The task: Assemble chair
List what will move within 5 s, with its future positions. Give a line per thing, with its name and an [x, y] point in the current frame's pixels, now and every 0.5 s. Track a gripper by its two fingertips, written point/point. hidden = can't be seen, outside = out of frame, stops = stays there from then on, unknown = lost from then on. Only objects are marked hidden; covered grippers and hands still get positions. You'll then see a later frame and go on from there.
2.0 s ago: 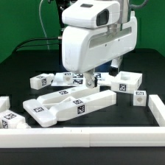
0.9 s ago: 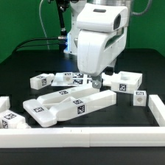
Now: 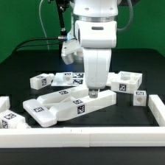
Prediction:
white chair backrest: [70, 104] [70, 104] [68, 103] [76, 96] [65, 92] [62, 91] [51, 91] [51, 91] [48, 90] [48, 93] [48, 93]
gripper: [93, 95]/[91, 83] [89, 100]/[84, 87] [88, 110]/[84, 96] [86, 106]/[85, 99] [78, 101]/[77, 94] [70, 101]/[70, 94] [58, 101]/[59, 95] [59, 101]/[59, 94] [55, 100]/[57, 94] [54, 103]/[56, 92] [71, 92]/[79, 79]

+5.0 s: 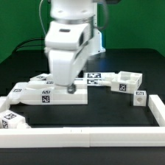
white cube nut: [140, 98] [140, 98] [140, 98] [139, 98] [138, 98] [137, 99] [127, 91] [104, 71] [94, 69] [98, 78] [97, 80]
gripper: [71, 92]/[79, 79] [84, 90]/[96, 77] [101, 85]/[120, 77] [111, 85]/[133, 78] [125, 95]/[149, 90] [130, 99]/[145, 95] [121, 89]/[131, 86] [99, 71]/[108, 69] [88, 68]/[97, 67] [94, 74]/[103, 72] [91, 81]/[101, 79]

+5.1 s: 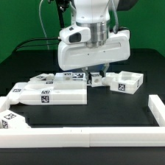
white cube nut: [96, 80] [91, 78] [88, 79] [86, 81] stops
white chair seat: [125, 82] [125, 82] [125, 82] [125, 82] [125, 82] [125, 82] [125, 83] [125, 81] [125, 73] [124, 72] [121, 80]
gripper: [91, 79]/[100, 78] [85, 77]/[94, 75] [85, 77]/[94, 75] [90, 79]/[110, 75] [112, 81]/[131, 75] [109, 86]/[125, 78] [107, 91]/[118, 85] [112, 88]/[113, 87] [104, 70]/[105, 70] [102, 73]/[103, 73] [96, 80]/[97, 80]

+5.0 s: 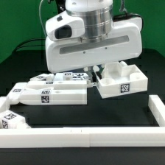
white chair seat: [121, 80] [126, 90] [134, 108] [134, 114] [138, 118] stops
gripper: [96, 80]/[97, 80] [101, 91]/[102, 91] [106, 105]/[108, 105] [109, 116]/[110, 116] [113, 120]/[114, 120] [107, 119]/[119, 119] [70, 101]/[100, 95] [64, 105]/[93, 99] [22, 111]/[53, 102] [11, 112]/[42, 102] [5, 123]/[35, 113]

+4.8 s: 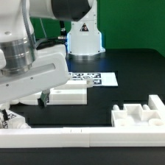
white chair leg: [13, 122] [18, 120] [38, 108] [67, 93] [84, 88] [100, 84] [121, 73] [127, 76] [123, 78] [119, 80] [121, 83]
gripper: [7, 119]/[38, 108] [6, 126]/[36, 116] [22, 120]/[35, 115] [63, 93]/[75, 89] [84, 89]/[94, 85] [103, 84]/[107, 80] [131, 68]/[132, 65] [134, 73]/[130, 70] [133, 75]/[125, 72] [129, 77]/[120, 75] [131, 80]/[123, 78]

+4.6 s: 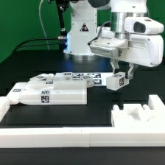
white chair leg: [118, 81] [122, 84] [125, 87] stops
gripper: [128, 78]/[119, 76] [134, 82]/[126, 80] [136, 85]/[124, 81] [137, 78]/[124, 72] [133, 78]/[128, 72] [120, 76]/[131, 70] [115, 75]/[134, 71] [109, 73]/[135, 72] [111, 73]/[133, 75] [109, 73]/[130, 75] [109, 74]/[130, 77]

